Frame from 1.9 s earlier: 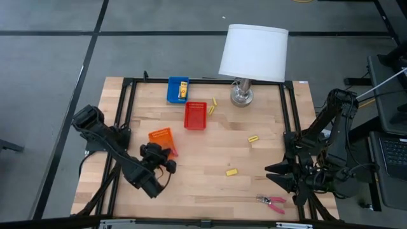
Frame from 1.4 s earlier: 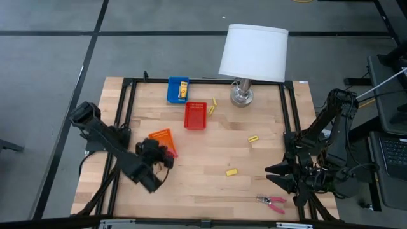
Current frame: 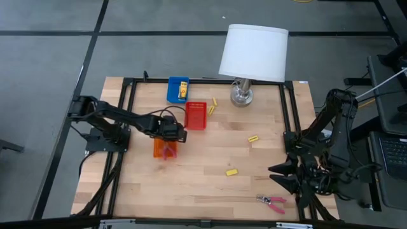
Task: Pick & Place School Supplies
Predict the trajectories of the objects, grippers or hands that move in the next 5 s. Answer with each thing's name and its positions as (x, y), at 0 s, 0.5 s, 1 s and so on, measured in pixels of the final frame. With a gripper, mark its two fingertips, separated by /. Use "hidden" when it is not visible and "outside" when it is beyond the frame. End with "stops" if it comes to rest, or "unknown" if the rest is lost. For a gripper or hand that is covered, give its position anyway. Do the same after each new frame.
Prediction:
orange basket: (165, 144) (167, 143) (168, 141) (169, 140) (169, 139) stops
robot's left gripper: (175, 137)/(175, 137) (181, 135)/(181, 135) (179, 132)/(179, 132) (179, 128)/(179, 128) (180, 129)/(180, 129) (150, 137)/(150, 137) (152, 148)/(152, 148) (157, 148)/(157, 148) (152, 145)/(152, 145) (201, 178)/(201, 178) (215, 173)/(216, 180)
robot's right gripper: (270, 175)/(269, 169) (271, 173)/(270, 167) (271, 174)/(270, 168) (271, 174)/(270, 168) (271, 174)/(270, 168) (270, 178)/(269, 171) (272, 180)/(271, 173) (274, 180)/(272, 173) (274, 180)/(272, 173) (274, 193)/(271, 186) outside/(277, 227)

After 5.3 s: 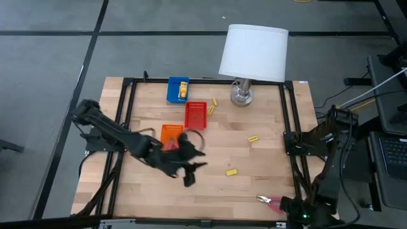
pink-handled pliers: (272, 203) (272, 203) (272, 203) (258, 193) (245, 183) (231, 173) (229, 169) (228, 167) (229, 168) (230, 168) (225, 169)
robot's left gripper: (206, 155)/(208, 163) (193, 138)/(195, 146) (193, 140)/(195, 148) (193, 140)/(195, 149) (181, 134)/(184, 140) (176, 149)/(180, 155) (215, 148)/(217, 156) (225, 148)/(227, 157) (221, 153)/(223, 163) (221, 161)/(222, 172) (223, 159)/(224, 170)
robot's right gripper: outside/(287, 226) (276, 215)/(278, 210) (275, 212)/(277, 207) (274, 205)/(276, 200) (267, 205)/(268, 203) (229, 178)/(230, 177) (228, 176)/(227, 175) (227, 173)/(227, 172) (229, 175)/(228, 174) (229, 175)/(229, 174) (225, 174)/(224, 173)

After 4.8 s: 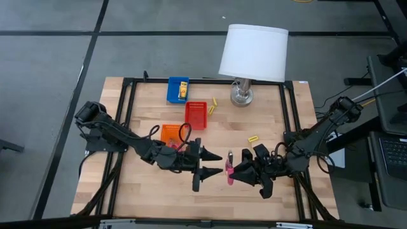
pink-handled pliers: (230, 168) (223, 168) (220, 162) (206, 151) (171, 139) (169, 139) stops
robot's left gripper: (222, 159)/(223, 170) (223, 159)/(224, 169) (224, 161)/(224, 163) (207, 137)/(208, 139) (156, 133)/(157, 134) (153, 154)/(154, 155) (155, 151)/(156, 152) (162, 149)/(163, 150) (161, 145)/(166, 146) (174, 134)/(180, 136) (192, 155)/(193, 163)
robot's right gripper: (229, 175)/(228, 173) (221, 174)/(220, 172) (220, 171)/(220, 170) (219, 170)/(217, 162) (220, 175)/(220, 168) (224, 180)/(224, 173) (225, 181)/(225, 173) (225, 184)/(225, 176) (226, 186)/(226, 178) (226, 185)/(226, 177) (242, 190)/(240, 180)

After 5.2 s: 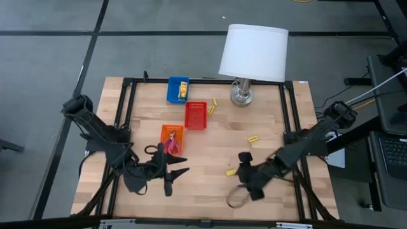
yellow battery pack: (231, 172) hidden (231, 172) (231, 174) (216, 173) (210, 166) (210, 164) (209, 164) (206, 153) (202, 141) (196, 119)
robot's left gripper: (188, 160)/(190, 168) (186, 161)/(188, 169) (186, 160)/(188, 169) (186, 160)/(188, 168) (186, 167)/(189, 172) (203, 164)/(207, 166) (202, 164)/(206, 166) (202, 161)/(206, 163) (205, 161)/(205, 161) (200, 151)/(200, 151) (191, 118)/(192, 118)
robot's right gripper: (238, 186)/(235, 175) (232, 181)/(230, 171) (233, 176)/(232, 167) (232, 177)/(232, 172) (216, 175)/(216, 171) (210, 166)/(210, 162) (209, 166)/(209, 161) (208, 165)/(208, 161) (207, 165)/(208, 160) (210, 166)/(212, 157) (217, 171)/(220, 164)

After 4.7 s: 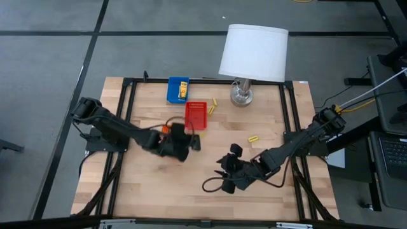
yellow battery pack: (200, 135) (199, 122) (203, 126) stops
yellow battery pack: (253, 139) (253, 139) (253, 139) (253, 139) hidden hidden hidden hidden hidden (239, 141) hidden
robot's left gripper: (198, 135)/(198, 135) (191, 111)/(194, 111) (196, 105)/(199, 107) (184, 130)/(186, 135) (184, 147)/(186, 152) (184, 151)/(186, 156) (184, 151)/(186, 157) (184, 153)/(186, 158) (183, 154)/(185, 159) (182, 152)/(184, 157) (179, 156)/(181, 160)
robot's right gripper: (214, 170)/(217, 162) (218, 170)/(221, 163) (233, 164)/(237, 158) (252, 160)/(255, 154) (257, 152)/(254, 148) (253, 142)/(251, 138) (253, 142)/(251, 135) (252, 145)/(250, 140) (239, 143)/(239, 141) (217, 127)/(217, 127) (241, 145)/(239, 140)

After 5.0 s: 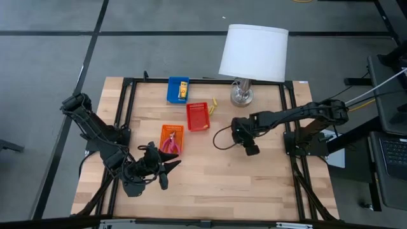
robot's right gripper: (241, 145)/(239, 140) (240, 144)/(238, 139) (238, 143)/(237, 140) (203, 125)/(204, 122) (193, 122)/(194, 119) (194, 119)/(195, 115) (194, 120)/(195, 117) (199, 119)/(200, 116) (211, 122)/(211, 121) (212, 124)/(212, 124) (210, 125)/(210, 125)

